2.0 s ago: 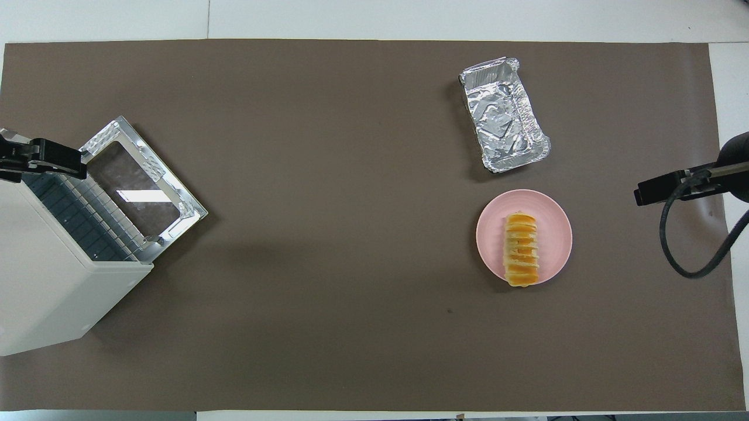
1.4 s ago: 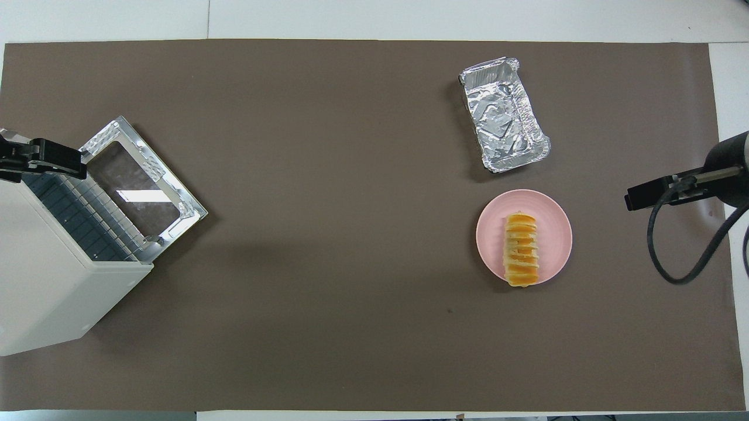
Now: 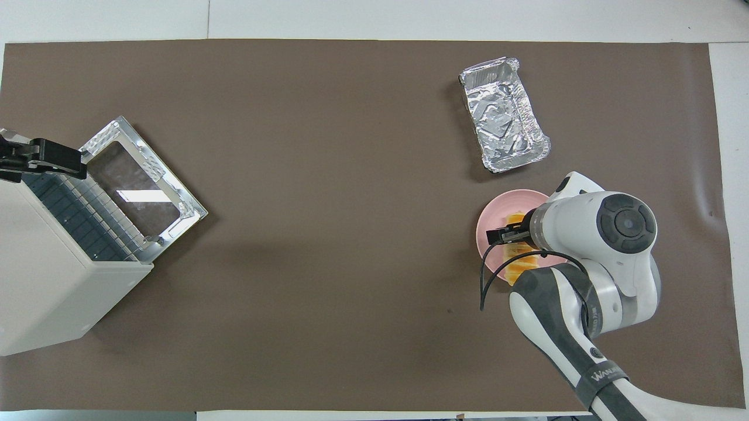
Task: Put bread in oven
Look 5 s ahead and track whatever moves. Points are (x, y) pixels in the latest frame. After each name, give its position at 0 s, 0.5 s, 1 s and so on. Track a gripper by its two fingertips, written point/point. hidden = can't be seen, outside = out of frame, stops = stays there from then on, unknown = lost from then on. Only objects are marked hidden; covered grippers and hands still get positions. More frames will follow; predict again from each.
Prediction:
ridged golden bread: (522, 249) (522, 249) (520, 247) (521, 230) (523, 194) (513, 151) (499, 122) (495, 119) stops
robot's right gripper: (538, 225)/(497, 234) (536, 228)/(496, 237) (528, 231)/(504, 235) (520, 222)/(515, 223) (524, 164)/(519, 165) (515, 118)/(511, 119) (500, 101)/(496, 102) (501, 99)/(488, 104) (528, 93)/(491, 107) (546, 87)/(516, 100) (529, 102)/(521, 106)

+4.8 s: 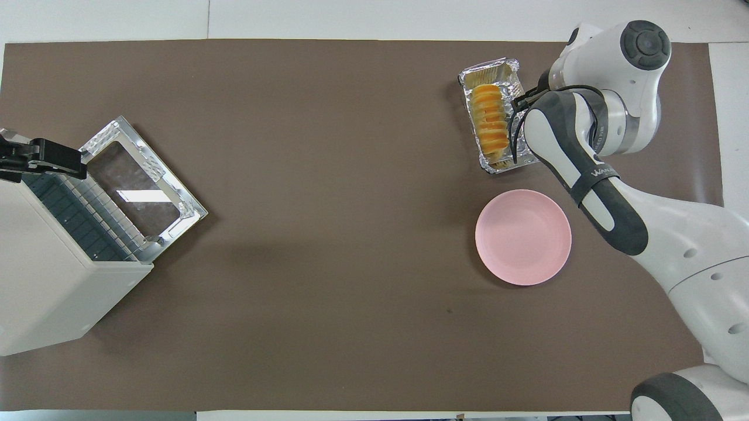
ridged golden bread: (490, 119) (495, 121) (477, 129) (374, 156) (305, 185) (297, 203) (298, 212) stops
aluminium foil tray: (501, 116) (504, 117) (488, 124) (383, 149) (309, 182) (300, 202) (301, 210) stops
robot's left gripper: (78, 171)/(16, 175) (78, 171)/(16, 175) (78, 171)/(16, 175) (78, 171)/(16, 175) (78, 171)/(16, 175) (78, 171)/(16, 175) (81, 170)/(19, 174) (139, 168)/(78, 167) (247, 174)/(190, 177) (324, 193)/(274, 199) (338, 200)/(291, 204)
robot's right gripper: (539, 96)/(517, 106) (525, 103)/(525, 104) (510, 109)/(509, 110) (406, 141)/(405, 141) (339, 176)/(339, 176) (333, 195)/(332, 195) (355, 198)/(323, 197) (456, 154)/(407, 155) (560, 123)/(509, 133) (640, 138)/(584, 153) (722, 175)/(657, 189)

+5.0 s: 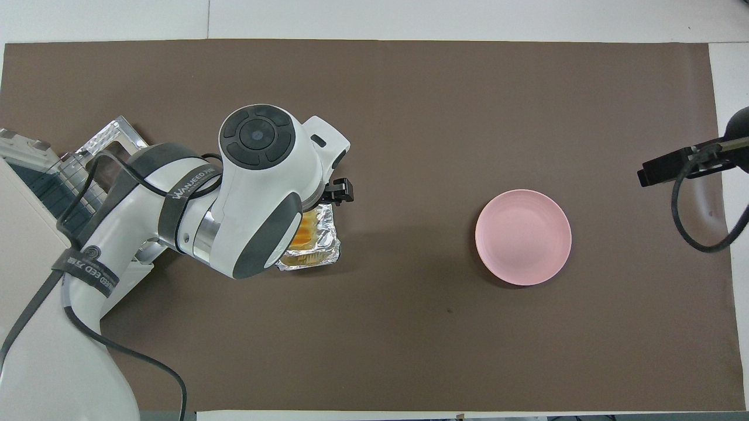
ridged golden bread: (298, 212) (298, 212) (298, 212) (298, 212) (298, 212) (285, 206) (185, 168) (126, 170) (108, 175) (83, 178) (79, 184)
aluminium foil tray: (301, 210) (301, 210) (301, 210) (301, 210) (301, 210) (288, 205) (189, 171) (130, 172) (111, 176) (88, 178) (83, 183)
robot's left gripper: (339, 200)/(292, 204) (353, 205)/(310, 210) (352, 206)/(313, 209) (340, 206)/(323, 207) (331, 207)/(330, 207) (308, 193)/(308, 193) (219, 151)/(218, 151) (148, 145)/(147, 145) (125, 146)/(124, 146) (109, 153)/(108, 153) (109, 160)/(109, 160)

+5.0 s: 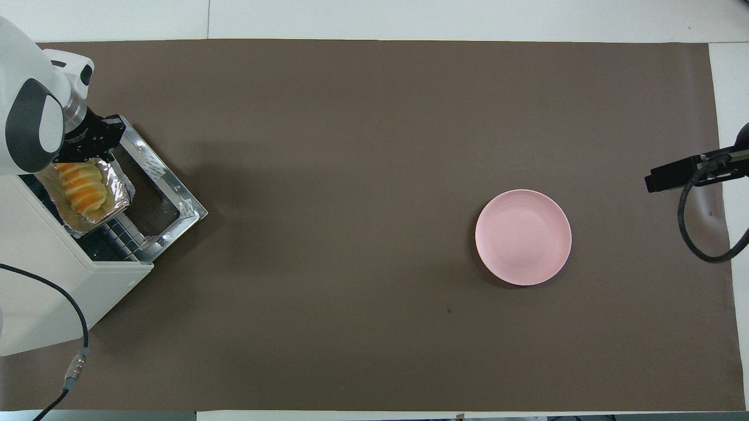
ridged golden bread: (78, 182) (90, 202) (88, 214) (79, 219) (74, 218) stops
aluminium foil tray: (82, 182) (94, 200) (91, 210) (81, 213) (76, 212) stops
robot's left gripper: (109, 159)/(108, 159) (116, 176)/(116, 176) (114, 187)/(113, 187) (106, 190)/(105, 191) (102, 193)/(101, 194) (94, 195)/(93, 195) (101, 189)/(81, 200) (118, 174)/(72, 199) (119, 170)/(72, 194) (122, 150)/(72, 174) (79, 138)/(20, 160)

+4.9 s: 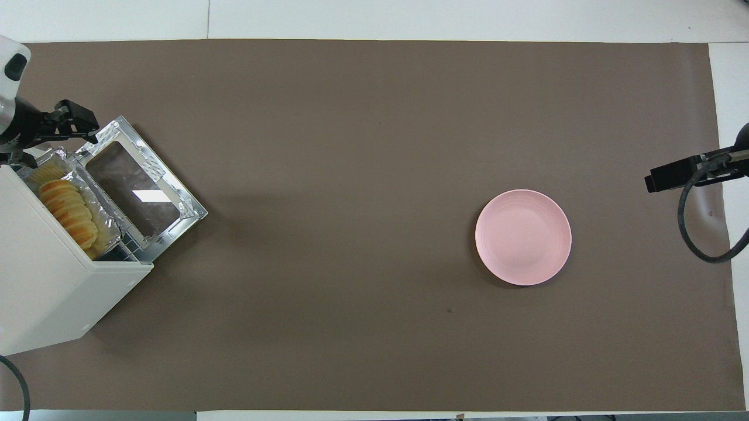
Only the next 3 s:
robot's left gripper: (90, 137)/(34, 160) (50, 149)/outside (56, 147)/outside (70, 150)/(8, 168) (89, 158)/(27, 172) (100, 170)/(37, 181) (102, 170)/(40, 179)

